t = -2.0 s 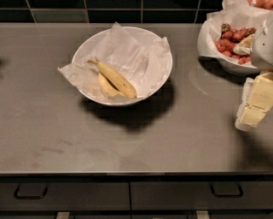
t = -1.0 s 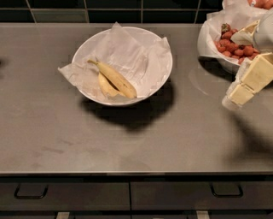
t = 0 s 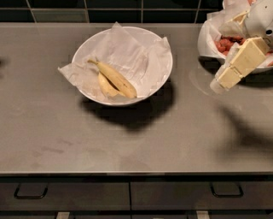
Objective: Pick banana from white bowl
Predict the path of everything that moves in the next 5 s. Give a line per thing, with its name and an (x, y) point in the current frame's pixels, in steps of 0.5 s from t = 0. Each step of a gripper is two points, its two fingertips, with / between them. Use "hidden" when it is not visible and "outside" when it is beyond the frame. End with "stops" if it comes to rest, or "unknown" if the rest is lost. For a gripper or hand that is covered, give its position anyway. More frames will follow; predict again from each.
robot gripper: (215, 87)/(221, 30) (194, 81)/(200, 32) (170, 74)/(177, 30) (162, 72)/(170, 31) (146, 70)/(155, 32) (136, 68)/(145, 33) (134, 70)/(143, 35) (121, 69)/(130, 38) (116, 69)/(125, 39) (110, 74)/(120, 45) (107, 77)/(119, 50)

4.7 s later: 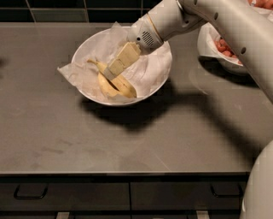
yellow banana: (115, 79) (115, 79) (115, 79) (115, 79) (115, 79) (115, 79) (117, 80) (119, 78) (126, 71) (136, 65) (148, 69)
robot gripper: (107, 75)/(119, 47) (107, 78)/(118, 51) (106, 82)/(117, 55) (104, 85)/(116, 59) (102, 88)/(115, 62) (104, 86)/(113, 70) (109, 83)/(113, 73) (113, 78)/(115, 71) (119, 70)/(121, 63) (129, 64)/(131, 56) (142, 66)/(143, 57)

